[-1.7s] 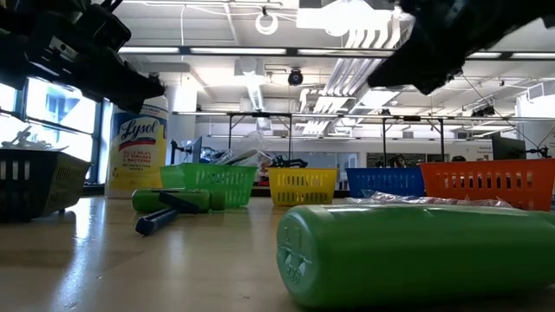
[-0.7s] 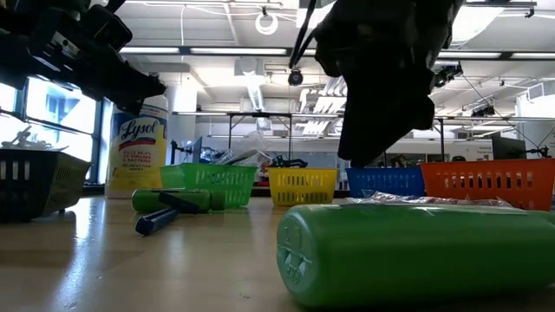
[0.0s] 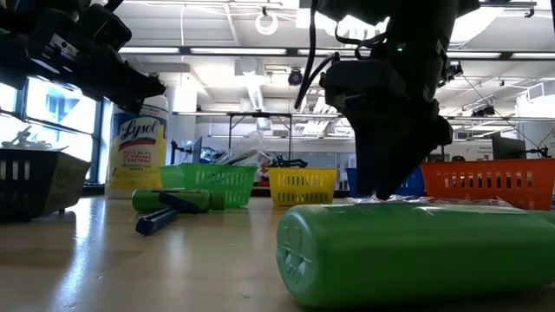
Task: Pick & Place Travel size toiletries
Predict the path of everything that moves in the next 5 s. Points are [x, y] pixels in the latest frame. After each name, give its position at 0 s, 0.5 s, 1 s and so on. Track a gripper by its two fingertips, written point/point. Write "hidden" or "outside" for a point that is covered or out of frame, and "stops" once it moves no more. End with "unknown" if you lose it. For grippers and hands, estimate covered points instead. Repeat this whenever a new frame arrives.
toothbrush in clear wrapper: [406, 207] [391, 201] [376, 195] [339, 127] [294, 97] [246, 114] [221, 131] [212, 141] [199, 149] [187, 158] [187, 158]
robot's left gripper: [165, 88]/[165, 88] [165, 88]/[165, 88] [166, 88]/[165, 88] [165, 89]/[165, 89] [152, 48]/[151, 48] outside outside [108, 2]/[107, 1] [111, 9]/[110, 8] [110, 20]/[109, 20] [124, 39]/[123, 39]
robot's right gripper: [363, 196]/[380, 200] [361, 224]/[377, 225] [332, 206]/[334, 207] [305, 134]/[306, 134] [274, 76]/[274, 76] [232, 109]/[232, 109] [212, 130]/[212, 130] [199, 137]/[199, 137] [195, 138]/[202, 137] [200, 86]/[206, 88] outside

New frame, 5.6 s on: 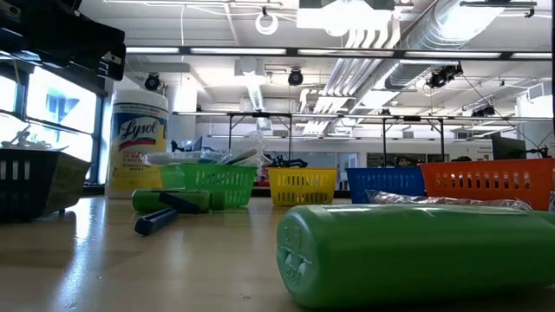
toothbrush in clear wrapper: [187, 158] [187, 158] [187, 158] [187, 158] [187, 158] [187, 158] [187, 158] [190, 158] [216, 145] [227, 144] [227, 147]
robot's left gripper: [125, 33]/[125, 32] [125, 35]/[124, 34] [127, 37]/[127, 36] [150, 57]/[149, 56] [181, 93]/[180, 90] [202, 146]/[196, 143] [208, 162]/[204, 160] [208, 166]/[205, 165] [221, 155]/[220, 155] [235, 133]/[235, 132] [221, 159]/[220, 159]
robot's right gripper: outside outside outside [409, 7]/[409, 7] [415, 27]/[415, 27] [421, 26]/[421, 26] stops

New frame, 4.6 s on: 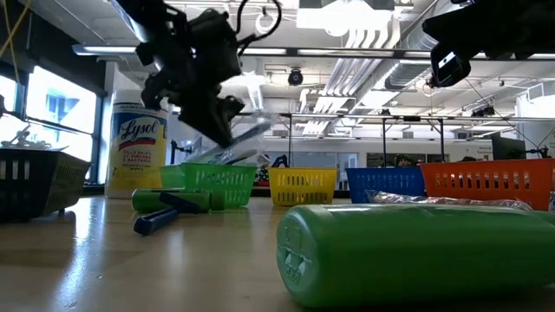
robot's left gripper: [230, 144]/[229, 144] [220, 160]/[218, 160] [216, 162]/[207, 160] [217, 125]/[206, 120] [197, 59]/[192, 56] [174, 66]/[174, 66] [170, 105]/[170, 105] [174, 107]/[173, 107] stops
robot's right gripper: [423, 25]/[422, 25] [424, 23]/[423, 24] [423, 23]/[423, 24] [424, 25]/[423, 25] [421, 31]/[420, 31] [426, 35]/[425, 36] outside outside outside outside outside

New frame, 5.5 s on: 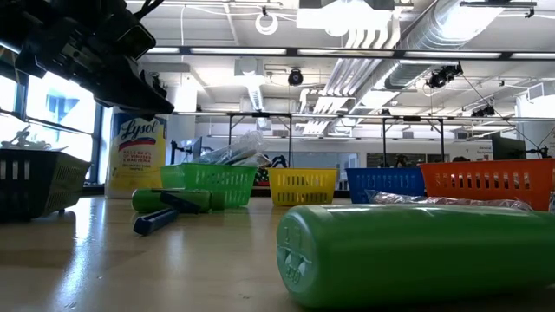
clear bag of white cotton items: hidden [449, 17] [364, 68] [335, 7] hidden [293, 1] [297, 3] [276, 1] [196, 3] [91, 5] [56, 11]
robot's left gripper: [173, 108]/[173, 108] [191, 74]/[190, 74] [215, 83]/[203, 61] [254, 62]/[235, 13] outside [321, 10]/outside [324, 14]/outside [304, 2]/outside outside [113, 3]/[112, 2] [88, 3]/[86, 1]
robot's right gripper: outside outside [375, 49]/[375, 49] outside outside outside outside outside outside outside [456, 10]/[456, 11]

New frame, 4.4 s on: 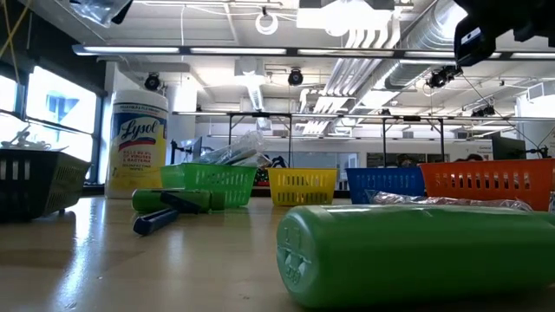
clear bag of white cotton items: [99, 5] [59, 6] [44, 32] [29, 58] [9, 89] [12, 117] [18, 132] stops
robot's left gripper: [119, 4]/[117, 3] [89, 8]/[87, 7] [88, 23]/[86, 22] [50, 64]/[47, 63] outside outside [13, 137]/outside [18, 126]/outside [61, 66]/[15, 53] [136, 15]/[133, 1] [156, 30]/[156, 29]
robot's right gripper: outside [456, 13]/[455, 13] [457, 14]/[456, 15] [457, 19]/[457, 19] [457, 24]/[457, 24] [457, 24]/[457, 25] [457, 24]/[456, 25] [457, 24]/[456, 25] [457, 29]/[456, 29] stops

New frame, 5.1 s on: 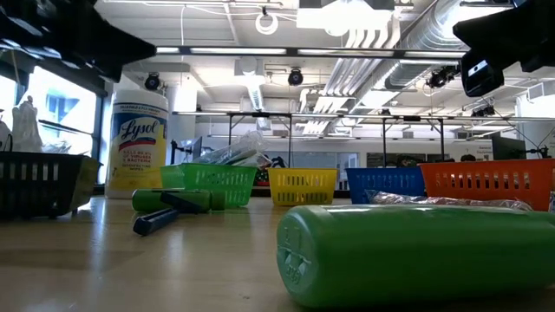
dark blue razor: [165, 214] [165, 214] [165, 214] [165, 214] [165, 214] [165, 214] [165, 214] [168, 215] [184, 214] [192, 213] [210, 178]
robot's left gripper: [158, 45]/[158, 45] [173, 72]/[173, 72] [172, 75]/[172, 75] [171, 73]/[171, 73] [171, 73]/[171, 73] [171, 73]/[171, 73] [171, 73]/[171, 73] [171, 73]/[171, 73] [170, 76]/[170, 76] stops
robot's right gripper: [456, 30]/[456, 30] [397, 57]/[397, 57] [285, 45]/[285, 49] [177, 90]/[178, 91] [170, 164]/[203, 186] [164, 171]/[203, 196] [157, 203]/[200, 218] [185, 245]/[222, 246] [216, 256]/[236, 251] [231, 259]/[234, 258] [236, 208]/[238, 208]

